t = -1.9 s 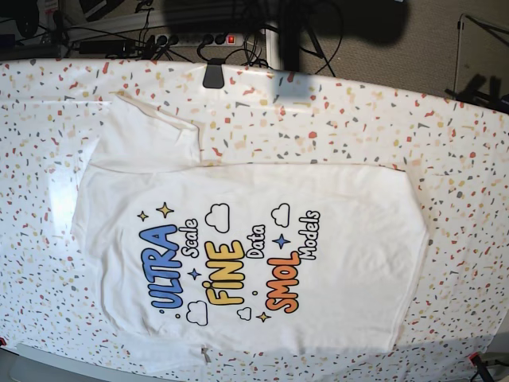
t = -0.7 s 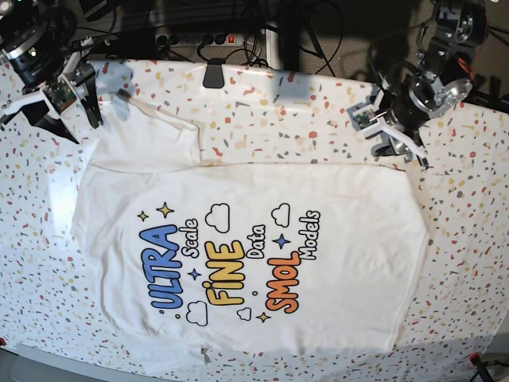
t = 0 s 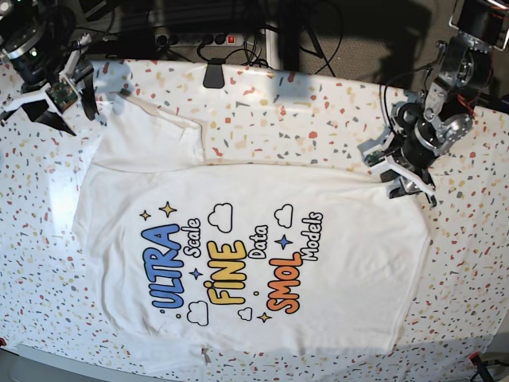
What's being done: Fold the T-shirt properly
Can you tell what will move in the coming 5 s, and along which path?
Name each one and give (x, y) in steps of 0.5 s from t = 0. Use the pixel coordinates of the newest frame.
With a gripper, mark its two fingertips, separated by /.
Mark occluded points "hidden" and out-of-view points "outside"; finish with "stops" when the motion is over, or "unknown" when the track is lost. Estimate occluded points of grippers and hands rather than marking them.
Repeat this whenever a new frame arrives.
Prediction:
white printed T-shirt: (239, 248) (239, 248) (239, 248) (240, 249) (241, 249) (241, 247) (245, 241) (247, 237) stops
robot's left gripper: (389, 173)/(384, 157) (382, 158)/(382, 157) (384, 166)/(384, 165) (387, 170)/(386, 169) (389, 174)/(388, 173) (389, 177)/(388, 176) (401, 176)/(401, 175) stops
robot's right gripper: (106, 110)/(88, 128) (108, 107)/(92, 126) (115, 99)/(109, 118) (111, 117)/(108, 135) (124, 126)/(123, 128) (108, 154)/(108, 155) (90, 135)/(89, 136) (100, 108)/(93, 135) (111, 115)/(111, 140) (125, 107)/(127, 127) (143, 99)/(145, 116)

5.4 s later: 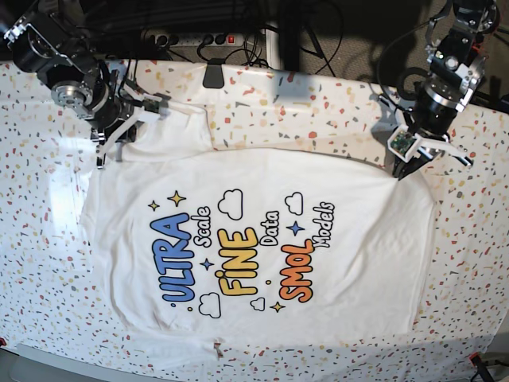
white printed T-shirt: (249, 237) (249, 221) (249, 196) (249, 185) (249, 205) (249, 216) (251, 220) stops
robot's left gripper: (400, 175)/(400, 175) (404, 166)/(404, 165) (418, 122)/(417, 121) (422, 116)/(421, 116) (415, 157)/(414, 157) (410, 193)/(409, 193) (414, 205)/(413, 204) (413, 216)/(412, 216) (445, 229)/(430, 217) (464, 230)/(448, 221) (418, 188)/(402, 176)
robot's right gripper: (140, 112)/(140, 114) (134, 108)/(134, 109) (119, 71)/(118, 72) (118, 59)/(117, 61) (118, 109)/(117, 110) (129, 157)/(128, 158) (129, 179)/(128, 180) (122, 165)/(121, 166) stops

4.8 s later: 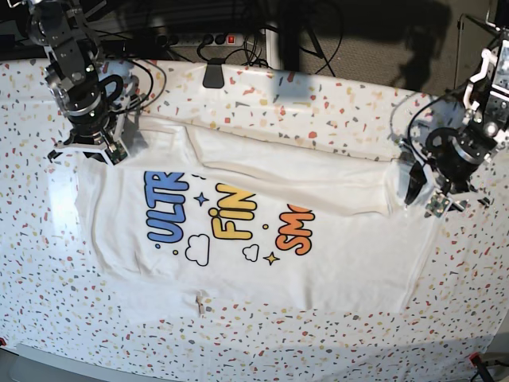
robot's left gripper: (426, 212)/(410, 201) (400, 172)/(385, 158) (401, 166)/(388, 152) (398, 167)/(397, 167) (421, 214)/(420, 213) (441, 233)/(441, 233) (469, 244)/(457, 236) (458, 235)/(450, 233) (408, 210)/(408, 210) (445, 213)/(445, 213) (437, 238)/(437, 238)

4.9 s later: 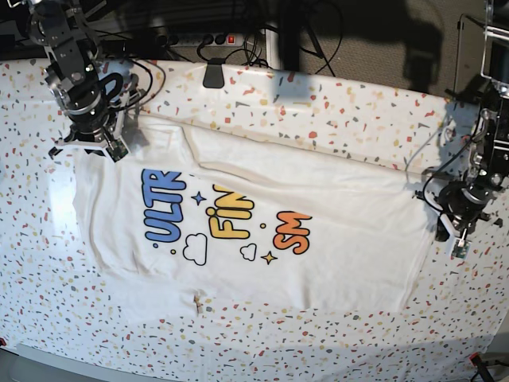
white printed T-shirt: (248, 220) (248, 220) (248, 220) (248, 219) (246, 210) (245, 196) (240, 186) (241, 180) (243, 176) (241, 167) (240, 162)
robot's left gripper: (441, 234)/(440, 234) (429, 222)/(429, 222) (427, 205)/(427, 205) (407, 197)/(407, 197) (402, 162)/(402, 162) (395, 119)/(395, 119) (387, 83)/(387, 83) (402, 155)/(402, 155) (415, 142)/(415, 142) (410, 114)/(410, 114) (415, 139)/(415, 139)
robot's right gripper: (119, 156)/(118, 157) (114, 170)/(100, 178) (124, 188)/(124, 188) (126, 155)/(125, 156) (125, 141)/(124, 142) (130, 112)/(130, 112) (123, 95)/(123, 96) (123, 97)/(122, 97) (123, 96)/(122, 97) (116, 92)/(115, 93) (94, 115)/(94, 115)

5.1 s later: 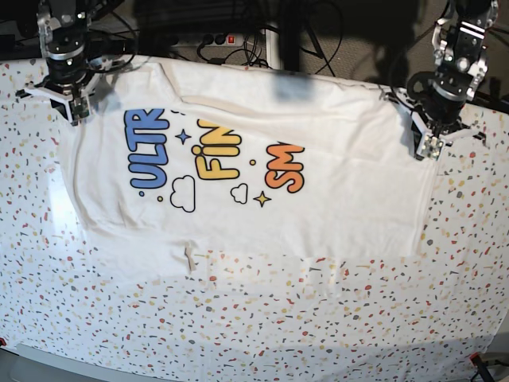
robot's left gripper: (418, 155)/(418, 155) (420, 229)/(409, 225) (425, 236)/(417, 235) (397, 240)/(388, 239) (393, 239)/(392, 239) (389, 241)/(388, 241) (389, 241)/(388, 241) (389, 241)/(388, 241) (389, 241)/(388, 241) (392, 244)/(391, 244) (388, 248)/(387, 248)
robot's right gripper: (85, 126)/(84, 126) (105, 156)/(87, 163) (106, 160)/(88, 167) (105, 163)/(87, 169) (96, 204)/(77, 208) (89, 248)/(74, 249) (98, 259)/(75, 258) (106, 242)/(84, 242) (109, 238)/(98, 238) (107, 244)/(106, 244) (117, 260)/(115, 260)

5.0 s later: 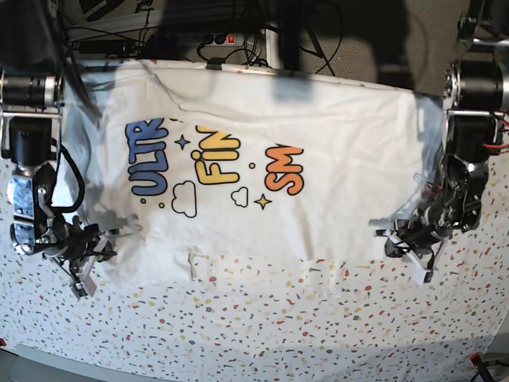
white printed T-shirt: (242, 166) (249, 162) (249, 140) (247, 128) (247, 125) (247, 125) (247, 124) (263, 130) (284, 137) (272, 138) (251, 135)
robot's left gripper: (388, 248)/(387, 248) (406, 238)/(405, 238) (425, 219)/(424, 219) (427, 185)/(426, 185) (435, 172)/(423, 169) (451, 169)/(429, 164) (430, 146)/(412, 143) (422, 148)/(420, 148) (456, 167)/(453, 167) (399, 171)/(396, 171) (326, 161)/(323, 160)
robot's right gripper: (117, 260)/(115, 260) (87, 238)/(85, 239) (60, 188)/(58, 189) (73, 152)/(72, 152) (89, 134)/(76, 137) (87, 148)/(74, 151) (87, 148)/(74, 151) (87, 149)/(74, 152) (95, 145)/(81, 148) (114, 141)/(101, 145) (115, 143)/(101, 146)

